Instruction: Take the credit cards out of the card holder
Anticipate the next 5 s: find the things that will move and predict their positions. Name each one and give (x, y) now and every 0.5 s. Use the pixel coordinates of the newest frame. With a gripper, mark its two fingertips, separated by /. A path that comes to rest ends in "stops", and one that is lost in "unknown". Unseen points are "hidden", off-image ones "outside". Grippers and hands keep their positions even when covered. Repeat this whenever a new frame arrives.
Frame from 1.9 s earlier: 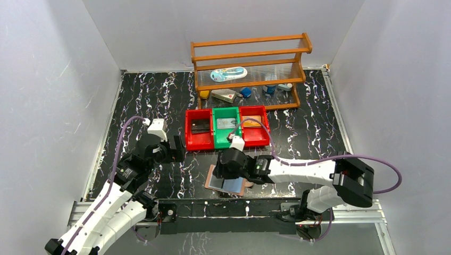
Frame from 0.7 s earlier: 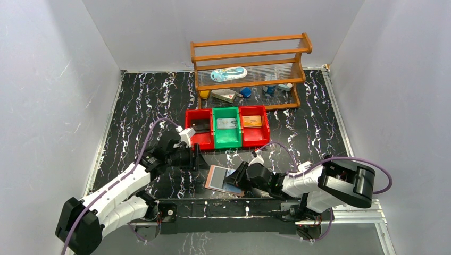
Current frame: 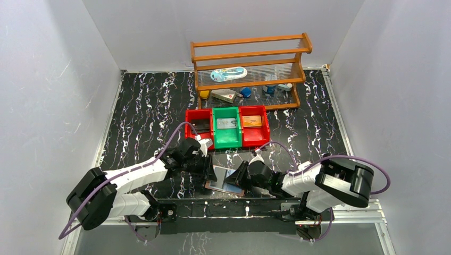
robot's right gripper: (225, 180)/(228, 181) (223, 179)/(224, 180) (226, 178)/(226, 179) (228, 178)/(228, 178) stops

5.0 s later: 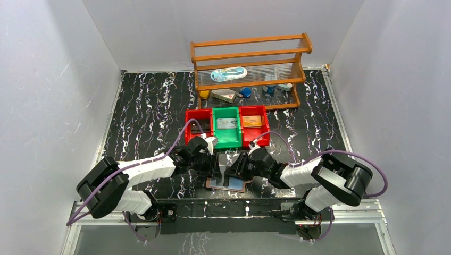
brown card holder with clear sleeves: (226, 178) (226, 178) (226, 178) (226, 178) (224, 176) (221, 174) stops
robot's left gripper: (217, 177)/(221, 177) (216, 177)/(220, 178) (215, 178)/(219, 178) (211, 177)/(215, 178) (206, 176)/(210, 176) (211, 172)/(216, 173) (212, 172)/(216, 173) (212, 173)/(215, 173) stops
robot's right gripper: (225, 172)/(229, 175) (227, 176)/(228, 177) (229, 177)/(229, 177) (230, 177)/(230, 177) (221, 171)/(222, 171) (219, 170)/(221, 171) (219, 171)/(222, 172) (221, 171)/(223, 172) (219, 172)/(221, 173) (219, 170)/(221, 171) (217, 168)/(219, 169)

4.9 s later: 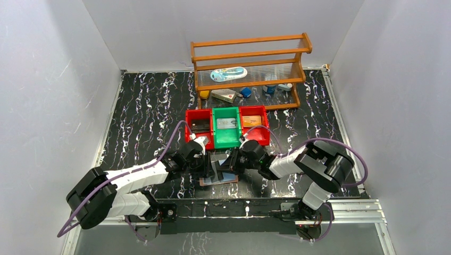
black credit card: (216, 170) (215, 171) (215, 171) (216, 171) (217, 170) (220, 168) (226, 164) (224, 164) (221, 163) stops
robot's left gripper: (210, 174)/(214, 174) (209, 175)/(213, 175) (209, 175)/(213, 175) (209, 175)/(213, 175) (211, 176)/(215, 177) (205, 175)/(211, 176) (199, 162)/(211, 162) (209, 163)/(215, 163) (214, 163)/(217, 163) (218, 162)/(219, 162) (217, 165)/(218, 165)
robot's right gripper: (218, 168)/(220, 169) (217, 169)/(218, 170) (217, 170)/(218, 171) (220, 170)/(221, 170) (219, 171)/(221, 172) (224, 165)/(224, 165) (232, 163)/(232, 163) (227, 163)/(227, 163) stops

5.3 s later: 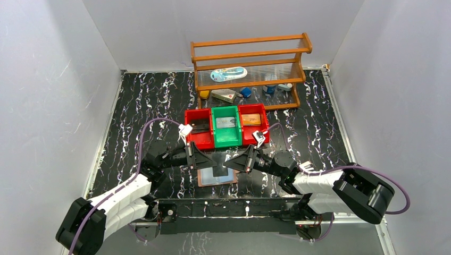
black credit card: (220, 164) (214, 157) (202, 144) hidden hidden hidden hidden hidden (200, 126) stops
robot's left gripper: (217, 164)/(217, 164) (212, 158)/(212, 158) (200, 146)/(200, 146) (196, 134)/(196, 134) (198, 121)/(198, 121) (199, 120)/(199, 120) (198, 120)/(198, 120) (197, 122)/(198, 125) (195, 114)/(199, 122) (179, 117)/(197, 128) (171, 142)/(191, 145)
robot's right gripper: (224, 163)/(224, 163) (228, 161)/(230, 163) (235, 159)/(240, 162) (237, 160)/(242, 163) (238, 159)/(243, 163) (239, 158)/(244, 163) (240, 158)/(245, 163) (240, 158)/(246, 163) (241, 158)/(246, 163) (239, 161)/(246, 167) (223, 154)/(234, 160)

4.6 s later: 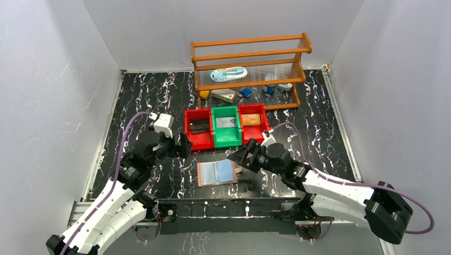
robot's left gripper: (173, 138)/(192, 142) (167, 149)/(186, 149) (157, 151)/(177, 148) (157, 151)/(177, 147) (157, 151)/(177, 148) (158, 152)/(177, 148) (161, 152)/(181, 149) (170, 152)/(189, 152) (203, 167)/(214, 168) (213, 179)/(221, 179) (216, 179)/(223, 179)
robot's right gripper: (228, 157)/(238, 162) (211, 161)/(226, 163) (203, 166)/(218, 165) (198, 171)/(213, 169) (201, 171)/(214, 169) (205, 170)/(213, 169) (209, 168)/(214, 170) (211, 167)/(217, 170) (215, 168)/(220, 171) stops

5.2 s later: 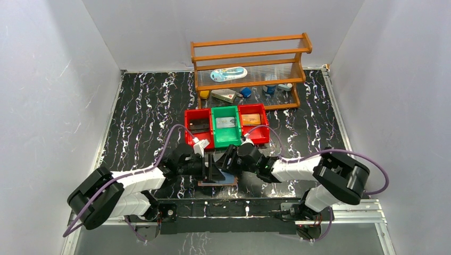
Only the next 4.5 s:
robot's left gripper: (218, 179)/(225, 179) (228, 178)/(235, 179) (211, 162)/(221, 164) (206, 167)/(219, 169) (174, 148)/(193, 145) (160, 151)/(180, 146) (159, 150)/(178, 145) (159, 150)/(179, 145) (160, 150)/(180, 145) (175, 154)/(192, 151)
robot's right gripper: (214, 165)/(222, 169) (234, 156)/(243, 163) (230, 158)/(240, 163) (222, 161)/(232, 164) (199, 164)/(216, 165) (201, 170)/(218, 169) (203, 170)/(216, 168) (202, 170)/(216, 168) (203, 169)/(216, 168) (203, 166)/(213, 168)

